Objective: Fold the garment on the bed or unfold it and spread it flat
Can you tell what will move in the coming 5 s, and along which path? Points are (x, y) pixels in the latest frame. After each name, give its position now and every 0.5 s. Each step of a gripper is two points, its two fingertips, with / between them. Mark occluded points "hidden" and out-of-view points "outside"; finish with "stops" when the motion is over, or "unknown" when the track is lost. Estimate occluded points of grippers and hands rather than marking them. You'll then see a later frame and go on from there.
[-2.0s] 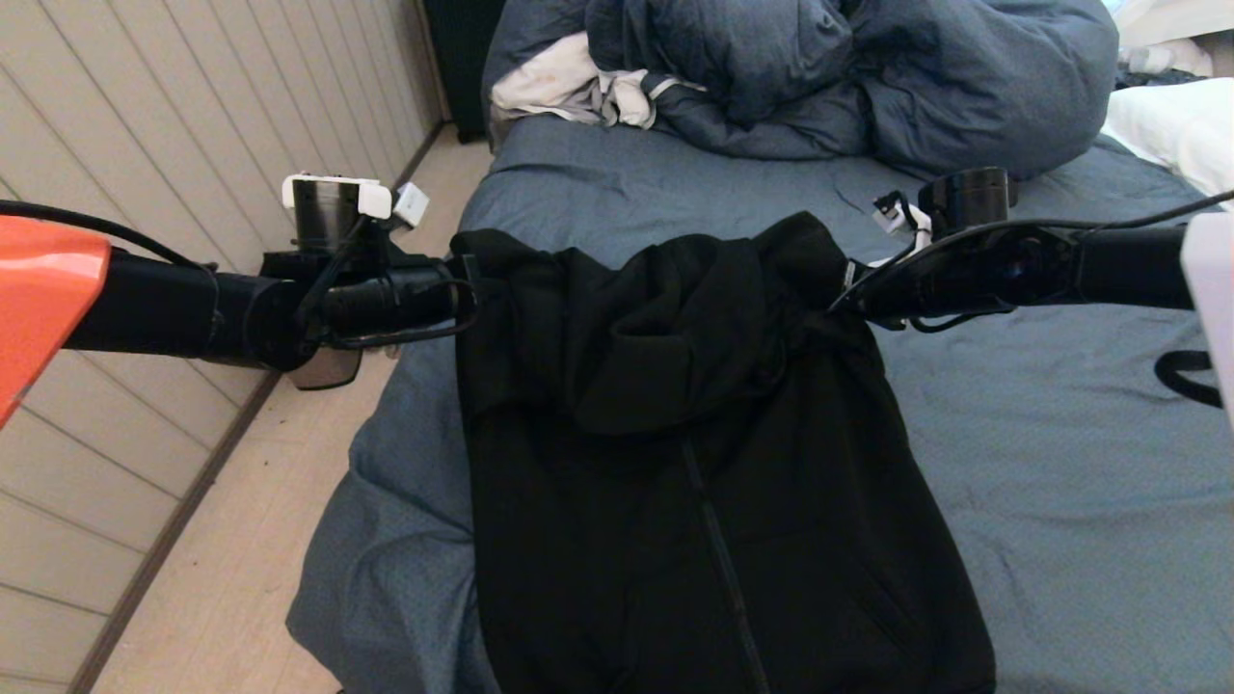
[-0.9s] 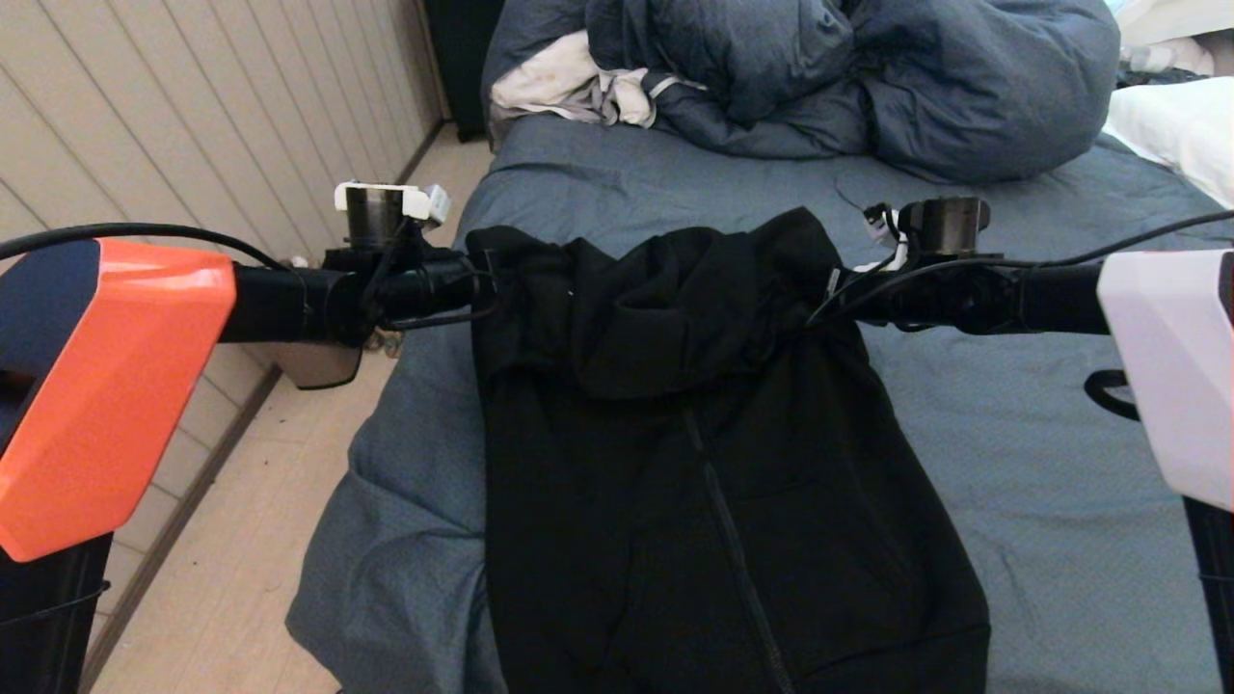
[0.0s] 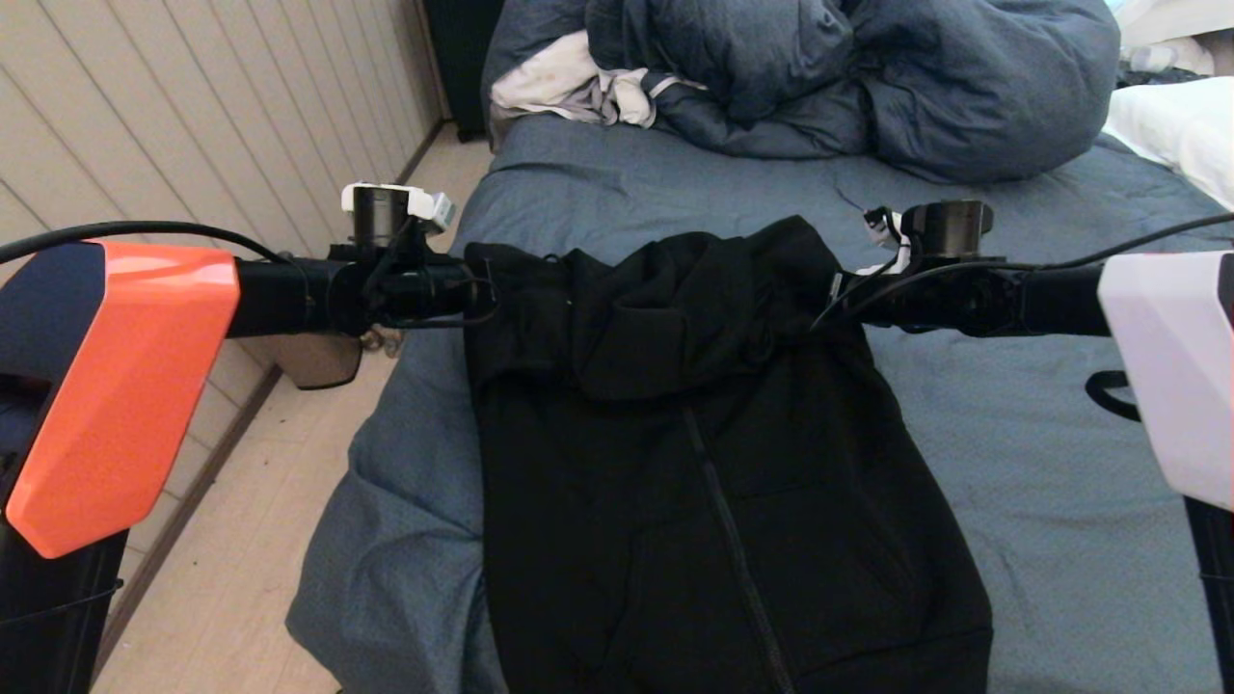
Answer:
robot's left gripper: (492, 292)/(525, 284) (444, 326)/(495, 310) (385, 338)/(428, 321) (398, 411)/(399, 410) (411, 471)/(413, 470) (429, 493)/(431, 492) (434, 500)/(436, 499) stops
robot's right gripper: (797, 294)/(823, 301) (822, 294)/(867, 310) (872, 294)/(903, 320) (943, 408)/(946, 409) (953, 491)/(955, 492) (956, 561)/(976, 559) (934, 602)/(981, 589) (913, 641)/(971, 619) (913, 672)/(974, 639) (917, 664)/(947, 646) (906, 651)/(909, 648)

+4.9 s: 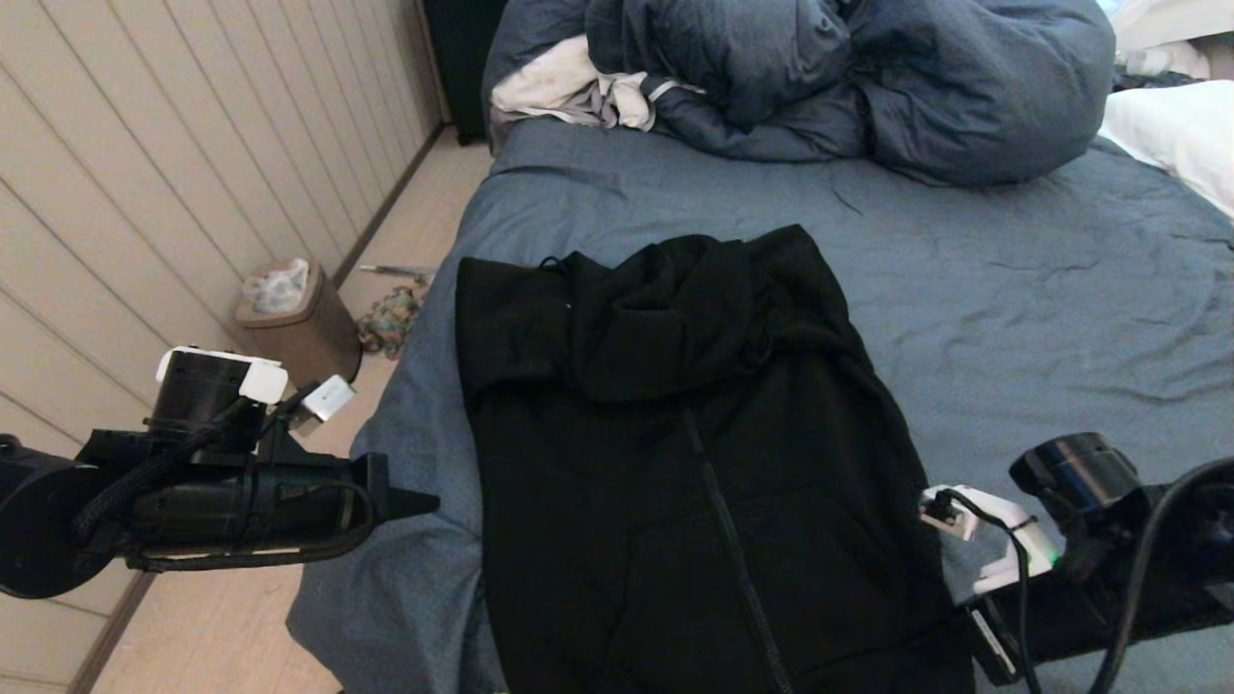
black zip-up hoodie: (700, 482) (689, 473) (659, 436) (658, 385) (659, 382) stops
robot's left gripper: (437, 508)/(439, 508) (438, 509)/(439, 509) (439, 508)/(441, 507) (440, 509)/(441, 508) (444, 517)/(446, 516) (470, 527)/(498, 525) (562, 534)/(634, 573) (565, 464)/(650, 505) (553, 446)/(640, 489) (564, 425)/(631, 458) (582, 402)/(584, 403)
robot's right gripper: (918, 661)/(922, 658) (874, 542)/(878, 541) (779, 365)/(783, 366) (750, 288)/(754, 291) (747, 316)/(752, 318) (743, 321)/(747, 323) (745, 319)/(750, 321) stops

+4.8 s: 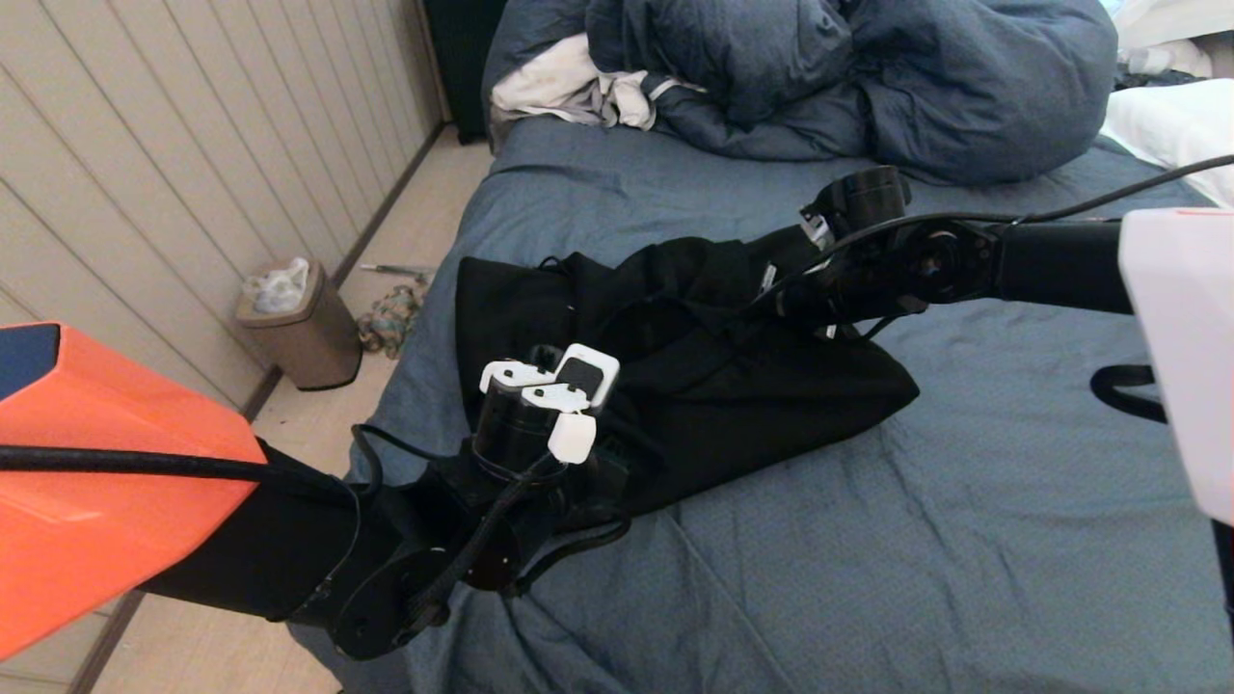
black zip-up hoodie: (659, 380) (669, 368) (676, 368) (685, 383) (696, 411) (720, 448) (744, 486) (761, 513) (765, 507) (733, 411) (714, 370)
robot's left gripper: (584, 427)/(614, 441) (546, 353)/(548, 353) (489, 360)/(491, 360) (429, 445)/(431, 446) (447, 491)/(449, 491) (442, 521)/(444, 522) (420, 564)/(423, 565) (407, 601)/(409, 603) (421, 543)/(423, 544) (459, 304)/(461, 304) (498, 245)/(499, 245)
robot's right gripper: (745, 317)/(749, 319) (757, 298)/(762, 301) (804, 302)/(809, 305) (894, 381)/(900, 384) (958, 443)/(965, 445) (1006, 496)/(1014, 499) (1055, 566)/(1062, 568) (1099, 630)/(1106, 631) (1102, 588)/(1110, 589) (960, 373)/(967, 376) (886, 257)/(891, 261)

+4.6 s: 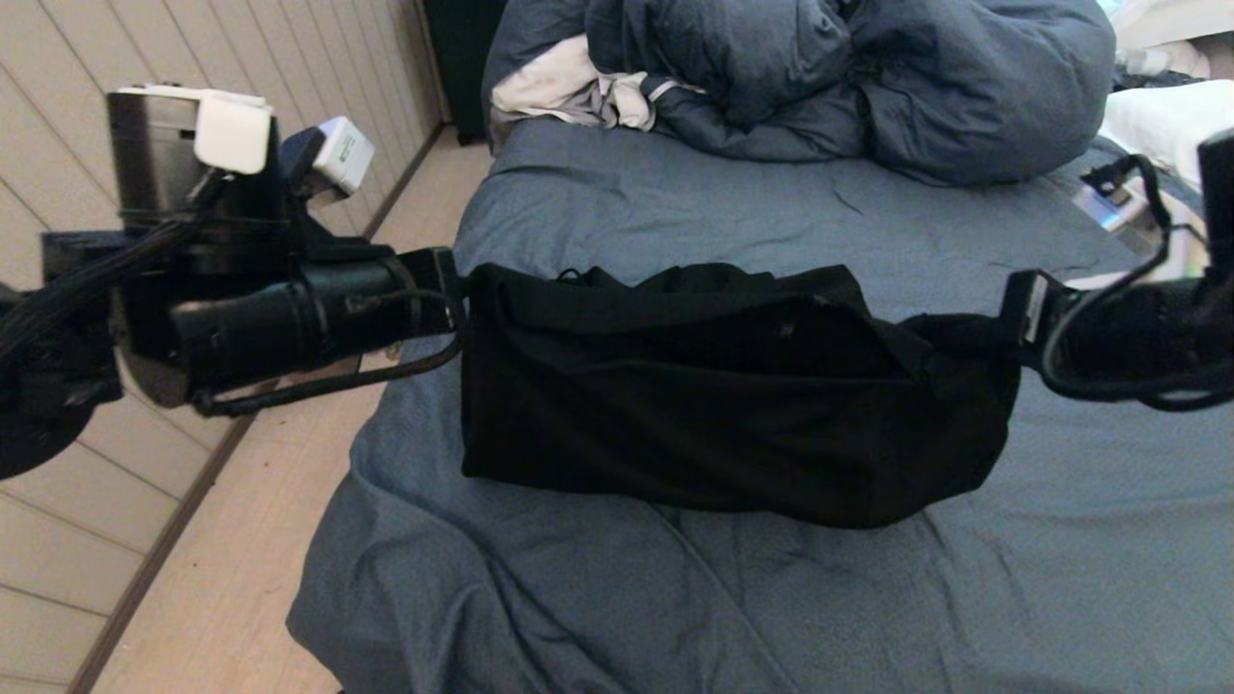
black zip-up hoodie: (725, 389) (712, 365) (702, 347) stops
robot's left gripper: (474, 286)/(476, 286) (499, 241)/(501, 240) (505, 266)/(507, 266) (476, 255)/(523, 242) (500, 264)/(577, 245) (522, 269)/(605, 250) (558, 268)/(607, 261) (603, 290)/(605, 290) (598, 301)/(600, 302) (546, 271)/(548, 271) (511, 242)/(513, 242)
robot's right gripper: (934, 344)/(940, 347) (879, 248)/(884, 251) (840, 267)/(845, 270) (827, 256)/(862, 275) (832, 210)/(888, 244) (800, 218)/(863, 254) (799, 253)/(813, 260) (796, 268)/(798, 268) (786, 280)/(788, 281) (784, 291)/(786, 291) (792, 280)/(794, 281)

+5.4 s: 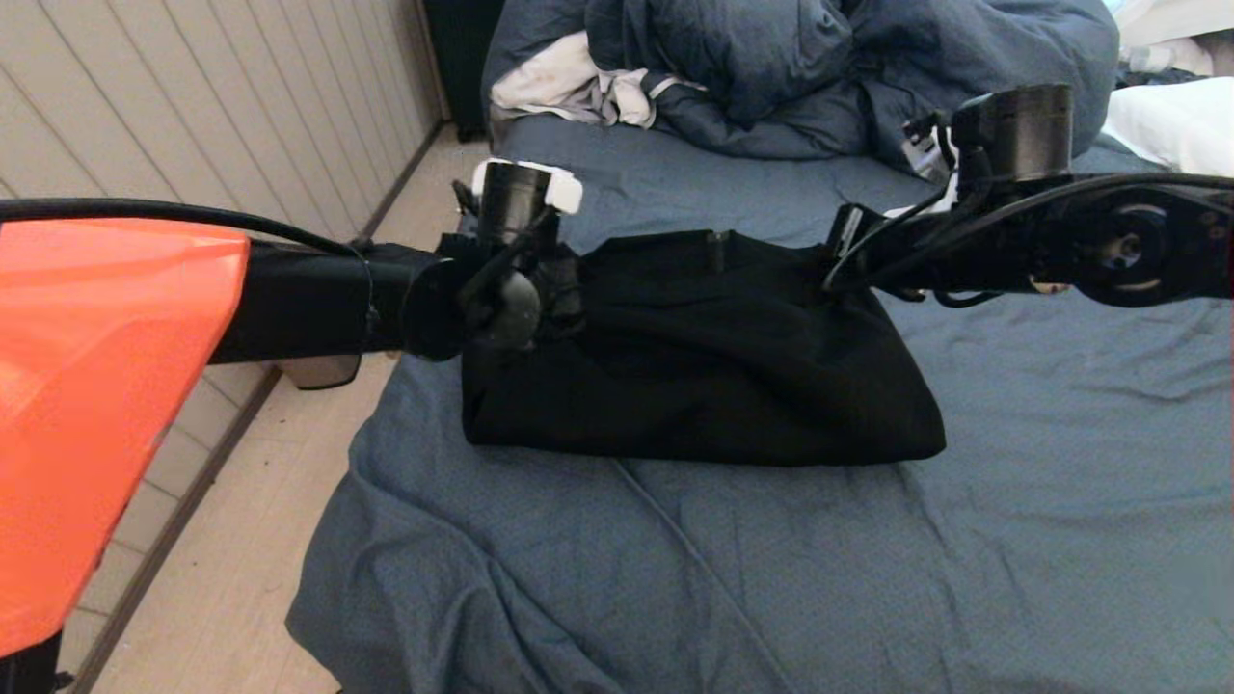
robot's left gripper: (537, 286)/(539, 285) (603, 364)/(604, 364) (561, 372)/(563, 372) (526, 389)/(528, 388) (497, 361)/(498, 361) (449, 314)/(450, 314) (405, 345)/(406, 345) (411, 389)/(412, 389) (414, 394)/(416, 393) (421, 409)/(423, 408) (423, 414)/(424, 413)
robot's right gripper: (809, 261)/(812, 262) (729, 325)/(732, 325) (719, 362)/(721, 362) (784, 360)/(786, 361) (824, 345)/(826, 345) (855, 312)/(857, 313) (888, 279)/(890, 280) (895, 336)/(897, 337) (894, 344)/(926, 350) (857, 374)/(915, 384) (818, 368)/(882, 388)

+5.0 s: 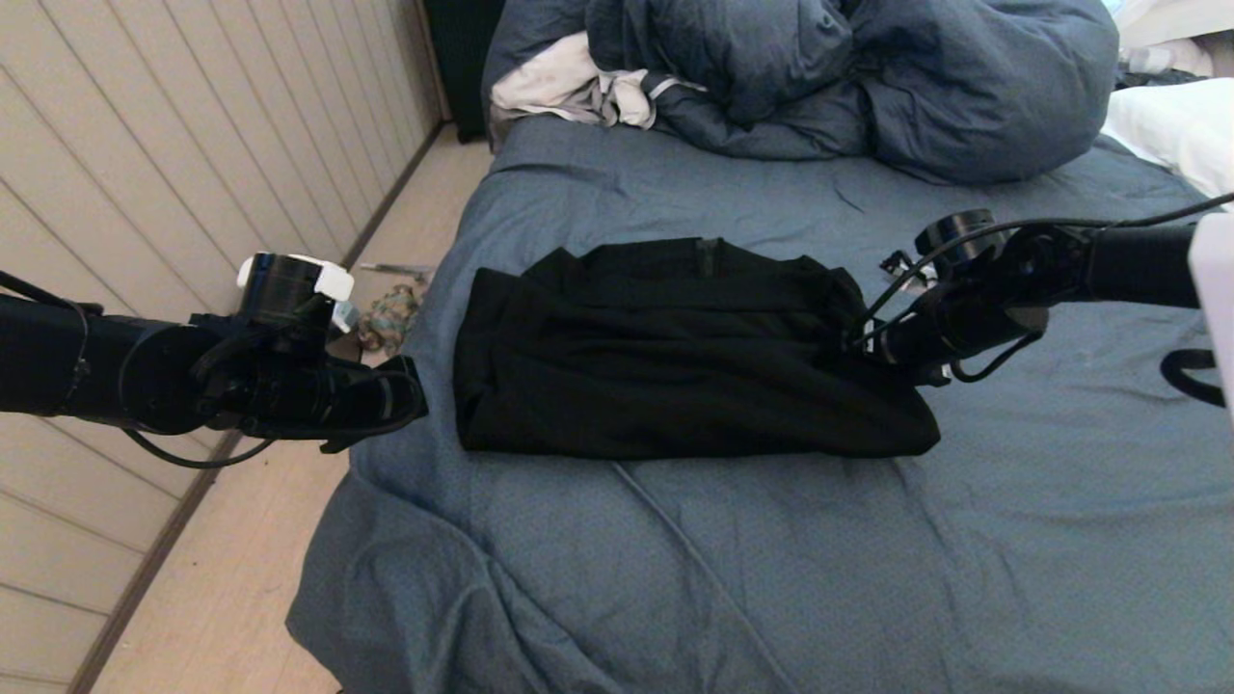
black zip-up hoodie: (690, 357) (690, 357) (691, 357) (750, 357) (845, 358) (900, 357) (798, 354) (731, 366) (735, 363) stops
robot's right gripper: (818, 368)/(882, 388) (814, 373)/(854, 387) (831, 377)/(837, 379) (897, 359)/(903, 361) (1014, 355)/(1020, 358) (1049, 330)/(1057, 332) (808, 293)/(815, 292) (675, 351)/(681, 350) (655, 362)/(696, 352) (646, 311)/(718, 301) (663, 281)/(739, 277)

